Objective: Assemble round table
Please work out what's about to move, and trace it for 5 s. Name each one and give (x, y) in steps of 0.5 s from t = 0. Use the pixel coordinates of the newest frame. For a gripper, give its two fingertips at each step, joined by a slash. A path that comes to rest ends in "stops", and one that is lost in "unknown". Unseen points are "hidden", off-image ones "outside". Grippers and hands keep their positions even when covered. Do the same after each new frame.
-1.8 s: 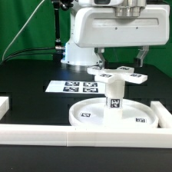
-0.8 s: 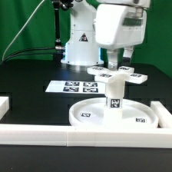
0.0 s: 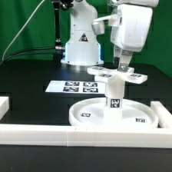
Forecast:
gripper: (122, 70)/(117, 65) (124, 72)/(112, 66) (123, 75)/(111, 69) (121, 78)/(109, 71) (117, 77)/(110, 72) (113, 77)/(113, 73) (108, 75)/(119, 73) (106, 74)/(123, 74) (105, 74)/(125, 75) (107, 74)/(126, 76) (109, 73)/(124, 77)

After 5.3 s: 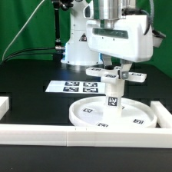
gripper: (110, 74)/(122, 77) (115, 74)/(118, 77) (116, 71)/(119, 75) (115, 63)/(123, 65) (109, 64)/(133, 64) (106, 64)/(135, 63) (110, 65)/(140, 62) (111, 66)/(134, 63) (115, 68)/(127, 64) (117, 70)/(118, 65) (116, 73)/(116, 68)

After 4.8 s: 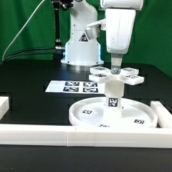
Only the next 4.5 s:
white cross-shaped table base: (116, 80) (114, 80) (112, 80) (110, 80) (110, 80) (113, 79) stops
white round tabletop: (113, 115) (112, 115) (110, 115) (109, 115) (109, 115) (112, 116) stops
white table leg: (113, 103) (112, 103) (110, 103) (109, 103) (109, 103) (112, 103) stops
gripper: (116, 72)/(115, 67) (115, 74)/(116, 69) (113, 79)/(114, 73) (110, 78)/(111, 74) (106, 78)/(114, 74) (105, 77)/(121, 75) (104, 76)/(123, 76) (104, 75)/(124, 76) (99, 65)/(129, 67) (103, 52)/(133, 53)

